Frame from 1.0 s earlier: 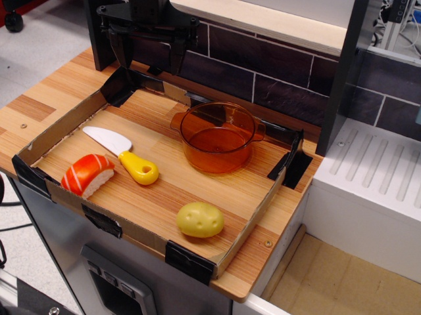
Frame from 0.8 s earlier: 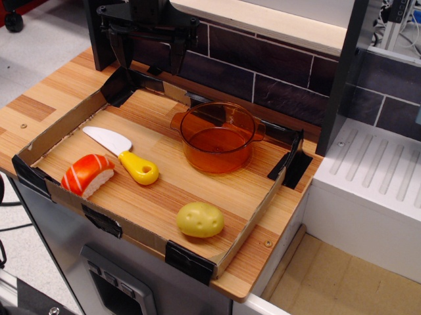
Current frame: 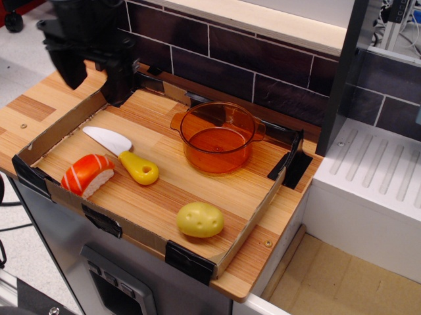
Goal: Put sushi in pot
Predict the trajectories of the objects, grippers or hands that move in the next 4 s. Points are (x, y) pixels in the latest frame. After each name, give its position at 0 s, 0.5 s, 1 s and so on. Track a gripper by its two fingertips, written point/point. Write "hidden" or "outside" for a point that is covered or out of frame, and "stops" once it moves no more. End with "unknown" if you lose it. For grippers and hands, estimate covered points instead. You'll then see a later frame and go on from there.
salmon sushi toy: (87, 176) (87, 176) (80, 173) (81, 166) (87, 133) (152, 105) (213, 113) (209, 126) (205, 136)
black robot gripper: (74, 88)/(120, 98) (50, 128)/(90, 148) (60, 165)/(95, 187) (68, 158)/(97, 176) (78, 127)/(108, 139) (138, 101)/(172, 111) (198, 110)/(233, 118) (197, 118)/(240, 129) (195, 123)/(245, 135)

